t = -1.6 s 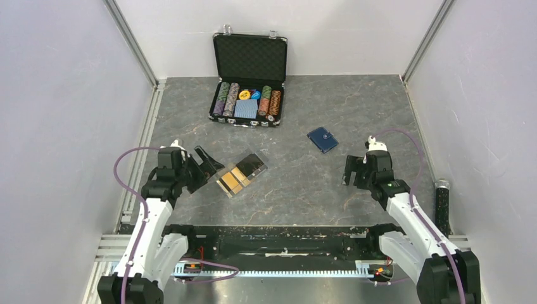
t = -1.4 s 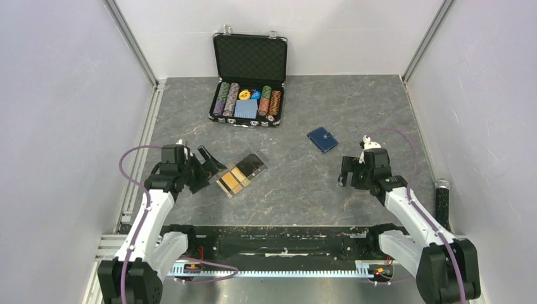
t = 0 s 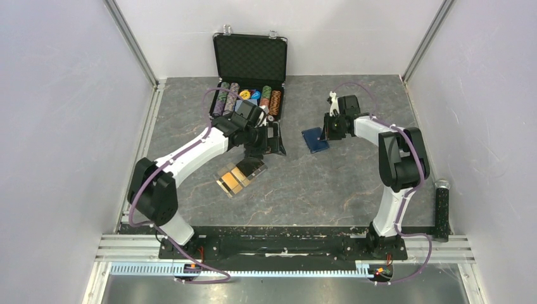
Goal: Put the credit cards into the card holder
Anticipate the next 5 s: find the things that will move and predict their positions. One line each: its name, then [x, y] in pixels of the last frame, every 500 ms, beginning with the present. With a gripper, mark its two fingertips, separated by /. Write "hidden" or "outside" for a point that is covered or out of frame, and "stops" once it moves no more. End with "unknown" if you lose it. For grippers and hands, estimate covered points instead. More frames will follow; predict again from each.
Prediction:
blue card holder wallet: [315, 140] [314, 151] [313, 161] [311, 172] [310, 173] [308, 173] [306, 165] [303, 149] [300, 141] [296, 150] [292, 161]
robot's left gripper: [264, 157]/[285, 154] [278, 164]/[298, 161] [285, 175]/[302, 172] [292, 178]/[303, 175] [296, 177]/[310, 173] [299, 176]/[311, 172] [282, 165]/[298, 159] [280, 150]/[294, 143] [298, 148]/[303, 145] [292, 155]/[293, 155] [291, 168]/[292, 167]
robot's right gripper: [322, 140]/[325, 140] [316, 166]/[316, 166] [315, 174]/[325, 174] [318, 170]/[325, 170] [317, 169]/[327, 168] [316, 168]/[316, 168] [316, 162]/[316, 162] [313, 145]/[313, 145] [309, 138]/[309, 138] [310, 137]/[325, 141] [293, 159]/[310, 156]

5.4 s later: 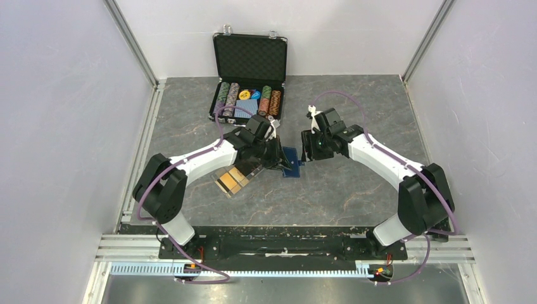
blue card holder wallet: [290, 162] [290, 161] [290, 160] [293, 143] [289, 158] [282, 157] [283, 159] [287, 158] [293, 164] [292, 159] [291, 151]
robot's left gripper: [290, 168]/[290, 168] [290, 168]/[290, 168] [289, 167]/[291, 166] [256, 143]/[278, 141] [258, 143]/[276, 155] [270, 144]/[285, 158] [274, 146]/[287, 157] [281, 151]/[281, 151] [287, 157]/[287, 157] [285, 151]/[289, 157] [252, 130]/[272, 138]
robot's right gripper: [303, 159]/[314, 157] [299, 161]/[305, 160] [299, 160]/[299, 160] [296, 137]/[296, 137] [292, 137]/[292, 137] [292, 139]/[292, 139] [291, 139]/[291, 139] [292, 137]/[302, 131] [300, 147]/[309, 136] [299, 145]/[299, 145] [299, 135]/[299, 135]

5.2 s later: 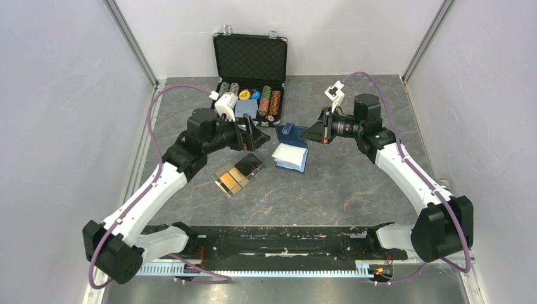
robot's left gripper: [252, 134]/[269, 137] [269, 152]/[277, 148] [278, 149]/[284, 145] [277, 145]/[284, 142] [275, 158]/[285, 155] [275, 161]/[285, 158] [278, 162]/[284, 160] [282, 152]/[288, 149] [284, 143]/[291, 139] [286, 140]/[290, 139] [280, 151]/[286, 151]

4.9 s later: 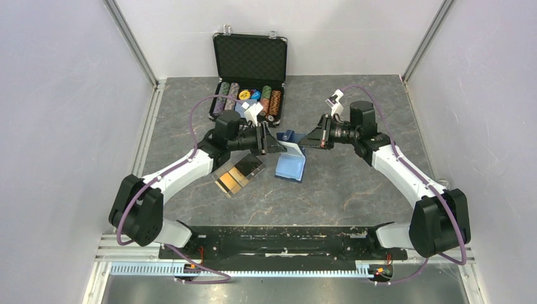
blue card holder wallet: [290, 156] [289, 155] [288, 153] [288, 152] [285, 152] [282, 158] [282, 161] [284, 152] [287, 147] [287, 153] [295, 166]
robot's left gripper: [282, 150]/[287, 149] [271, 148]/[284, 149] [276, 143]/[284, 144] [281, 142]/[281, 142] [276, 143]/[276, 143] [273, 149]/[273, 149] [274, 151]/[274, 151] [270, 154]/[277, 152] [277, 153]/[277, 153] [275, 161]/[275, 161] [274, 162]/[278, 161]
robot's right gripper: [299, 143]/[299, 143] [298, 143]/[298, 143] [296, 139]/[296, 139] [297, 138]/[297, 138] [296, 141]/[302, 144] [296, 143]/[306, 144] [285, 149]/[286, 149] [295, 137]/[295, 137] [294, 135]/[297, 136] [296, 144]/[305, 143] [300, 148]/[300, 148]

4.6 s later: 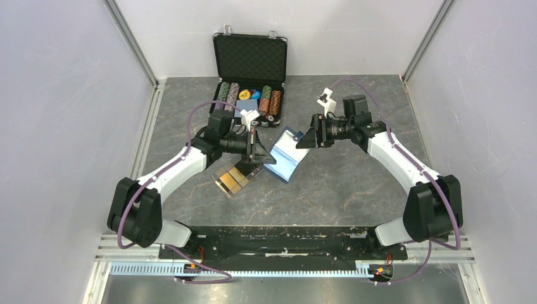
blue card holder wallet: [287, 155] [297, 170] [307, 185] [311, 190] [312, 191] [312, 193] [313, 197] stops
robot's left gripper: [276, 162]/[276, 162] [271, 159]/[277, 158] [290, 172]/[295, 172] [311, 186]/[314, 187] [313, 188]/[315, 189] [312, 189]/[315, 189] [298, 195]/[303, 197] [297, 193]/[302, 195] [304, 206]/[306, 207] [303, 201]/[303, 201] [308, 194]/[308, 194]
robot's right gripper: [297, 146]/[304, 145] [303, 151]/[303, 151] [319, 179]/[319, 179] [323, 188]/[331, 192] [330, 178]/[333, 178] [324, 187]/[324, 187] [327, 189]/[327, 189] [326, 189]/[326, 189] [326, 189]/[326, 189] [329, 193]/[329, 193] [332, 200]/[332, 200]

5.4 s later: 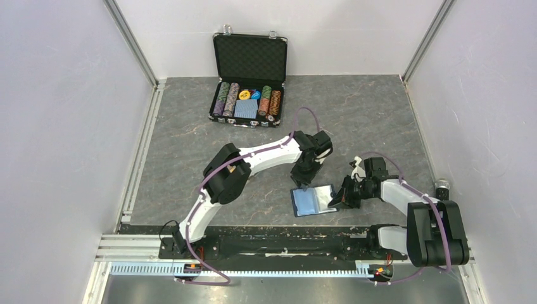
robot's left gripper: [301, 187]/[305, 190] [301, 200]/[306, 202] [307, 186]/[314, 189] [304, 211]/[304, 211] [300, 205]/[300, 205] [300, 204]/[300, 204] [293, 193]/[299, 196] [285, 161]/[296, 163] [246, 161]/[259, 157] [236, 170]/[248, 165] [239, 169]/[250, 165]
robot's right gripper: [329, 206]/[329, 206] [329, 207]/[329, 207] [328, 207]/[328, 207] [329, 207]/[329, 207] [329, 208]/[329, 208] [332, 208]/[332, 208] [340, 202]/[340, 202] [342, 173]/[342, 173] [301, 157]/[307, 159] [262, 147]/[272, 148] [263, 158]/[267, 158]

